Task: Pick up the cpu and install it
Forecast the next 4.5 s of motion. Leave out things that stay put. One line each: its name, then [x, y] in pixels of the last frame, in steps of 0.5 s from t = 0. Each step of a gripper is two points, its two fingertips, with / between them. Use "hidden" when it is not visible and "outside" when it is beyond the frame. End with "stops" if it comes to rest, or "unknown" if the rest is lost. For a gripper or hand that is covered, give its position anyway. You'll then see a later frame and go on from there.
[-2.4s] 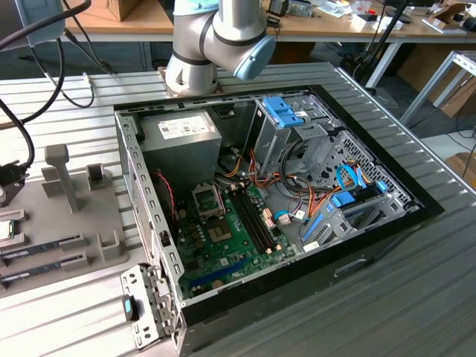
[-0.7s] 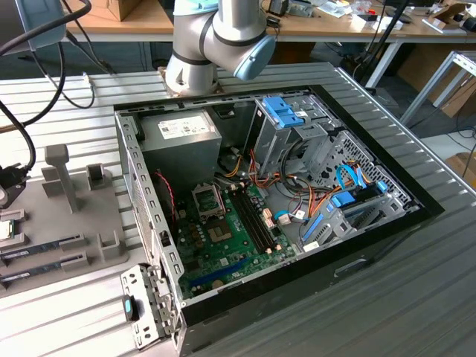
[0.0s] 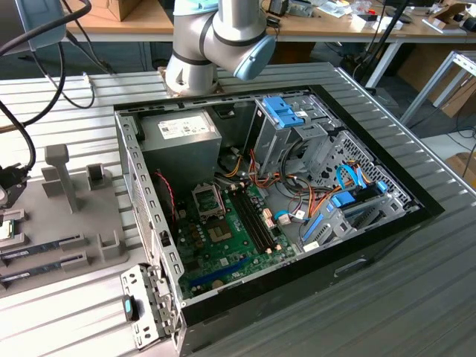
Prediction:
gripper: outside [10, 220]/outside [12, 219]/outside stops

